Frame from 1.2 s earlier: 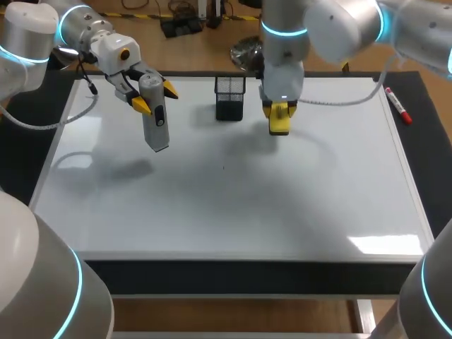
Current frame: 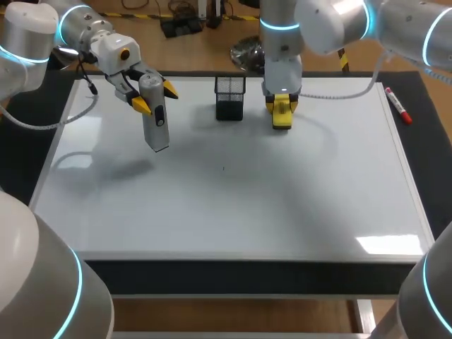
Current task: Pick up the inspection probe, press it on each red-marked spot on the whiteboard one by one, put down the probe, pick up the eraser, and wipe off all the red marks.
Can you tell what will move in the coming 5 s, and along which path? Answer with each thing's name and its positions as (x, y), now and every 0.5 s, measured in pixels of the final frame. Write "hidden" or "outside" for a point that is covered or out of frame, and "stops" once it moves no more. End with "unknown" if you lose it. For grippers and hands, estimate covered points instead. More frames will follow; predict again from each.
grey inspection probe: (154, 112) (154, 112) (154, 112) (154, 112) (154, 112) (154, 112) (154, 112) (154, 112) (163, 91) (173, 65) (184, 38)
robot's left gripper: (162, 101) (162, 101) (162, 101) (162, 101) (162, 101) (162, 101) (162, 101) (162, 101) (170, 84) (176, 48) (197, 21)
robot's right gripper: (283, 109) (282, 110) (290, 105) (298, 96) (303, 86) (314, 73) (321, 73) stops

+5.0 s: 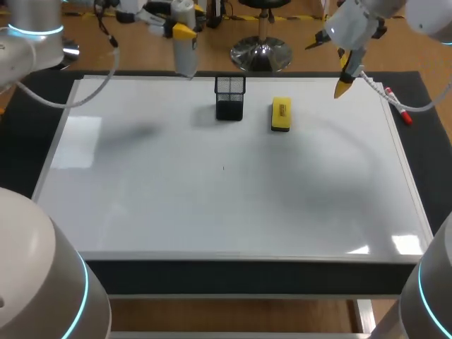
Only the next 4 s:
grey inspection probe: (184, 38) (207, 39) (224, 41) (227, 47) (228, 54) (229, 62) (229, 71) (230, 76) (230, 79)
robot's left gripper: (197, 21) (225, 20) (236, 22) (239, 30) (239, 36) (240, 45) (241, 54) (240, 59) (241, 61)

